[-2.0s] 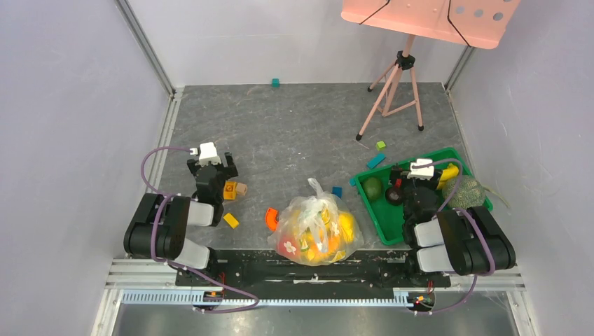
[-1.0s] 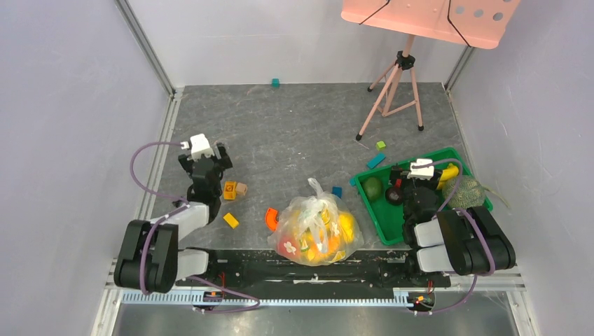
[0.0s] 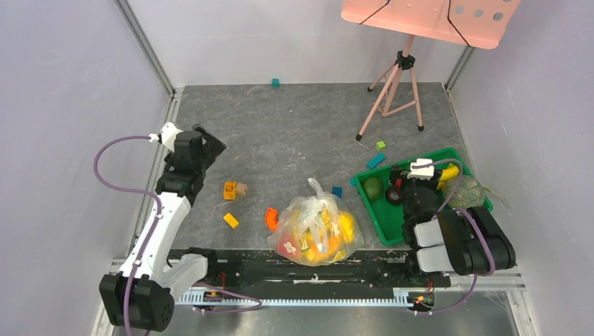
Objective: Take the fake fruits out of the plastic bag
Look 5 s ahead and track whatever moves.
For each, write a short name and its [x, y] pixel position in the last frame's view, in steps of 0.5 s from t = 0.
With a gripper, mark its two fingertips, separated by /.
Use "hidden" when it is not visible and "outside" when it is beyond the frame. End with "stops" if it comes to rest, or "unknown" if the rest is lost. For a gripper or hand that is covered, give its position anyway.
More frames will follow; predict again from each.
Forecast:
clear printed plastic bag: [316, 228] [316, 228] [316, 228] [316, 228] [316, 228] [316, 228] [316, 228] [316, 226] [312, 207] [308, 194] [308, 193]
orange fake mango: [326, 248] [326, 248] [326, 248] [326, 248] [326, 248] [326, 248] [326, 248] [326, 245] [323, 228] [320, 217] [319, 216]
yellow fake banana: [316, 240] [316, 240] [316, 240] [316, 240] [316, 240] [316, 240] [316, 240] [316, 238] [314, 217] [311, 204] [310, 204]
orange curved toy piece: [272, 219] [272, 219] [272, 219] [272, 219] [272, 219] [272, 219] [272, 219] [272, 219] [267, 216] [262, 216] [259, 219]
robot's left gripper: [199, 160]/[217, 141] [204, 158]/[225, 141] [222, 159]/[245, 148] [269, 173]/[295, 174] [296, 194]/[318, 202] [302, 201]/[316, 206] [310, 204]/[310, 204] [313, 200]/[313, 200] [304, 187]/[304, 187] [261, 169]/[261, 169] [272, 172]/[272, 172]
robot's right gripper: [397, 162]/[426, 164] [398, 163]/[427, 165] [394, 148]/[422, 152] [367, 165]/[390, 160] [366, 171]/[389, 165] [366, 173]/[389, 167] [357, 177]/[376, 168] [326, 207]/[337, 193] [335, 195]/[335, 195] [351, 175]/[352, 175] [330, 179]/[350, 161]

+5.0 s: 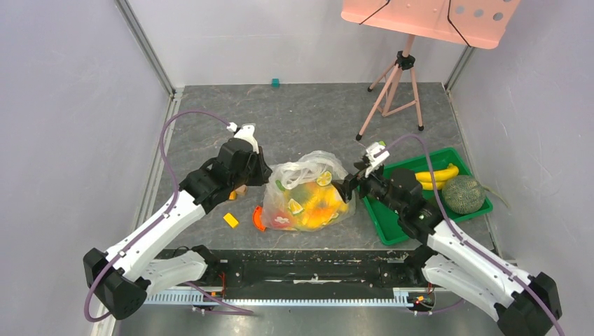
clear printed plastic bag: [308, 193] [309, 194] [309, 195] [308, 189] [308, 187] [307, 199] [307, 204] [308, 206] [307, 158] [306, 173] [306, 179]
orange fake mango: [319, 216] [319, 217] [319, 217] [318, 217] [318, 219] [318, 223] [319, 227] [320, 229] [319, 187] [310, 197] [310, 196]
yellow fake banana: [310, 204] [311, 204] [311, 204] [312, 203] [312, 207] [310, 211] [310, 214] [311, 216] [313, 174] [305, 178] [303, 184]
robot's left gripper: [271, 171]/[271, 171] [274, 174]/[274, 174] [274, 174]/[274, 174] [259, 169]/[259, 169] [252, 164]/[272, 162] [265, 161]/[288, 158] [278, 161]/[300, 160] [290, 171]/[292, 171] [278, 120]/[278, 120] [275, 150]/[275, 150] [281, 159]/[281, 159]
robot's right gripper: [331, 181]/[352, 164] [321, 169]/[334, 149] [316, 163]/[322, 152] [341, 148]/[341, 148] [348, 156]/[348, 156] [338, 173]/[338, 173] [339, 181]/[339, 181] [341, 183]/[341, 183] [350, 125]/[350, 125] [347, 157]/[348, 156] [337, 170]/[358, 157]

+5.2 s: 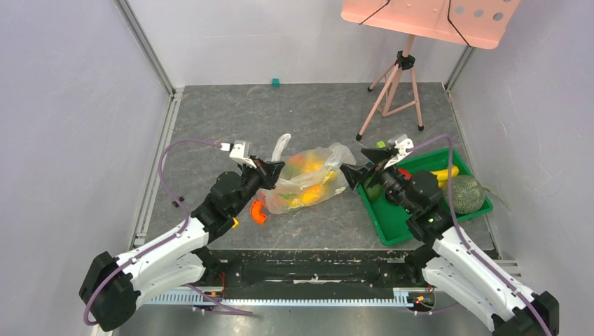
clear printed plastic bag: [306, 178] [310, 182] [305, 188] [301, 188] [300, 188] [297, 186] [296, 184] [297, 182] [299, 181] [296, 182] [294, 184]
robot's left gripper: [283, 162]/[283, 162] [291, 175]/[291, 175] [295, 184]/[295, 184] [291, 185]/[291, 185] [289, 185]/[289, 185] [283, 187]/[283, 187] [251, 180]/[273, 179] [269, 160]/[281, 162] [306, 179]/[306, 179] [307, 183]/[307, 183] [291, 172]/[291, 172]
robot's right gripper: [339, 163]/[360, 149] [327, 133]/[332, 129] [299, 187]/[301, 184] [315, 210]/[317, 208] [310, 206]/[313, 204] [309, 174]/[314, 172] [306, 168]/[312, 165] [305, 165]/[310, 162] [307, 168]/[310, 166] [310, 171]/[313, 170] [317, 188]/[321, 187]

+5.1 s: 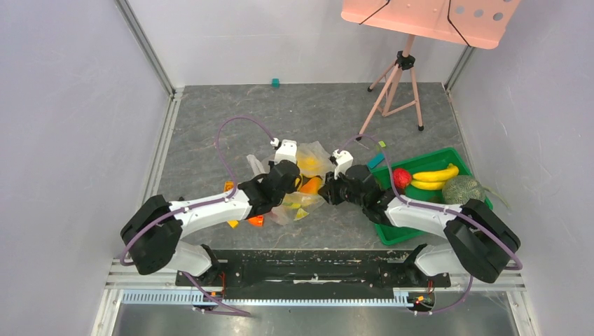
orange fake mango: [310, 187] [304, 190] [303, 190] [303, 192] [303, 195] [305, 198] [305, 198] [304, 198] [307, 195] [310, 191] [313, 184]
yellow fake banana: [295, 182] [292, 184] [291, 186] [291, 187] [289, 191] [287, 197] [287, 197] [288, 196] [291, 193] stops
robot's left gripper: [289, 173]/[289, 173] [279, 178]/[279, 178] [281, 184]/[281, 184] [285, 185]/[285, 185] [286, 185]/[286, 185] [286, 187]/[286, 187] [287, 189]/[287, 189] [290, 190]/[290, 190] [293, 191]/[293, 191] stops
robot's right gripper: [319, 191]/[322, 189] [328, 212]/[331, 210] [316, 197]/[319, 195] [298, 183]/[302, 181] [304, 204]/[307, 202] [316, 218]/[319, 215] [310, 205]/[320, 199] [303, 192]/[317, 188] [301, 196]/[319, 193] [301, 193]/[315, 192] [306, 186]/[321, 184]

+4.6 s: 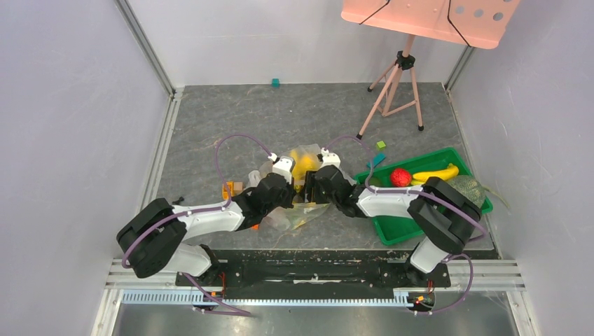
orange fake mango: [310, 190] [315, 182] [333, 170] [370, 173] [388, 198] [384, 208] [387, 216] stops
yellow fake banana: [291, 191] [291, 191] [291, 190] [291, 190] [291, 189] [291, 189] [291, 189] [291, 189] [286, 191] [280, 197] [277, 195]
robot's left gripper: [295, 191]/[295, 191] [294, 191]/[294, 191] [294, 192]/[294, 192] [292, 191]/[292, 191] [287, 188]/[287, 188] [287, 188]/[287, 188] [287, 188]/[287, 188] [287, 188]/[287, 188] [282, 185]/[282, 185] [274, 200]/[274, 200] [273, 206]/[273, 206]
robot's right gripper: [303, 192]/[317, 191] [306, 186]/[320, 182] [316, 182]/[329, 177] [370, 167]/[388, 169] [383, 194]/[401, 196] [377, 196]/[402, 197] [365, 176]/[386, 174] [310, 194]/[321, 187] [298, 192]/[308, 187] [299, 201]/[308, 196] [292, 203]/[306, 195]

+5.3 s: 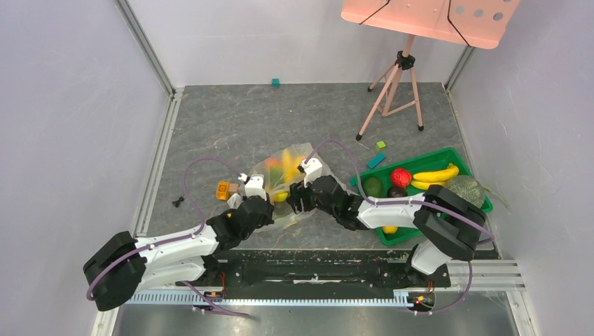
clear printed plastic bag: [290, 187] [290, 187] [293, 187] [294, 187] [294, 187] [296, 188] [299, 192] stops
yellow fake banana: [277, 193] [278, 196] [278, 196] [277, 196] [277, 196] [280, 197] [289, 205] [296, 218] [298, 219] [310, 201] [326, 182]
robot's right gripper: [287, 198]/[301, 189] [284, 197]/[295, 190] [276, 200]/[289, 191] [280, 201]/[291, 192] [281, 204]/[286, 198] [288, 206]/[293, 199] [304, 214]/[309, 207] [316, 234]/[320, 227] [315, 239]/[317, 231] [322, 216]/[327, 209] [338, 202]/[344, 196]

